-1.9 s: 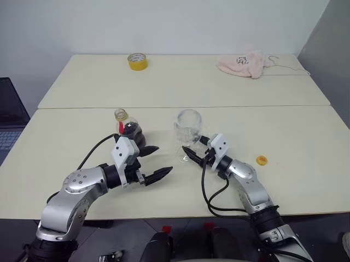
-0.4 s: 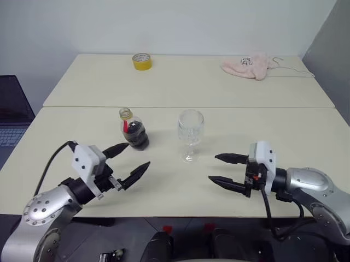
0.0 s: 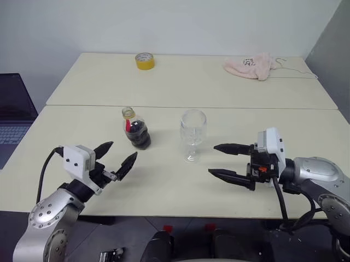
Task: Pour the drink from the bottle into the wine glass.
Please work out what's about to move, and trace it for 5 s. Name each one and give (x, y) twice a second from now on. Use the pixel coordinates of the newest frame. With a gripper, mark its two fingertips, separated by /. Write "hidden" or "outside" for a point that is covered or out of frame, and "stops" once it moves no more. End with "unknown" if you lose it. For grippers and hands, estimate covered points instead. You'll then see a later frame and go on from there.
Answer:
plastic bottle of dark drink: (135, 130) (135, 130) (135, 130) (136, 132) (136, 134) (137, 122) (145, 110) (161, 104) (170, 98) (173, 92) (175, 87)
left gripper: (114, 142)/(137, 152) (118, 137)/(140, 145) (127, 130)/(148, 142) (129, 130)/(148, 139) (130, 129)/(148, 137) (135, 117)/(148, 124) (146, 106)/(155, 114) (163, 100)/(168, 110) (173, 97)/(175, 97) (174, 95)/(177, 88) (173, 92)/(178, 81)
right gripper: (208, 170)/(213, 147) (207, 171)/(213, 148) (207, 169)/(212, 146) (206, 168)/(212, 145) (205, 168)/(212, 145) (209, 162)/(217, 140) (209, 150)/(220, 129) (204, 142)/(216, 123) (201, 142)/(213, 123) (199, 139)/(211, 120) (198, 134)/(210, 116)

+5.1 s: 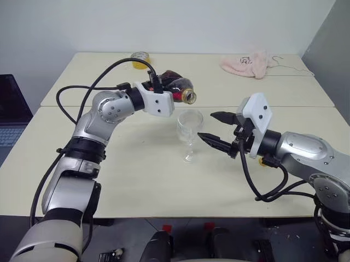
right gripper: (197, 133)/(210, 115) (198, 137)/(210, 117) (200, 140)/(211, 119) (202, 144)/(212, 121) (202, 145)/(211, 122) stops

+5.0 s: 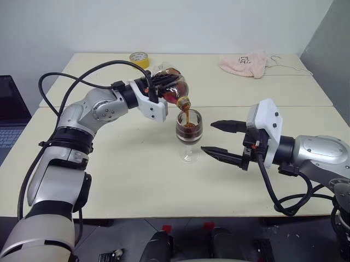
plastic bottle of dark drink: (171, 84) (171, 84) (172, 86) (172, 87) (170, 89) (157, 94) (142, 107) (130, 123) (128, 124) stops
left gripper: (172, 89)/(179, 77) (172, 89)/(179, 77) (172, 91)/(180, 79) (172, 92)/(179, 80) (171, 93)/(176, 81) (157, 96)/(164, 91) (138, 105)/(152, 111) (123, 120)/(139, 124) (121, 122)/(140, 127) (116, 126)/(138, 130) (109, 133)/(133, 136)
right gripper: (201, 147)/(211, 124) (201, 148)/(211, 125) (201, 148)/(211, 125) (201, 148)/(211, 125) (201, 146)/(210, 123) (200, 143)/(210, 120) (199, 146)/(209, 121) (197, 153)/(205, 127) (197, 154)/(205, 128) (202, 153)/(212, 130) (216, 151)/(229, 136)

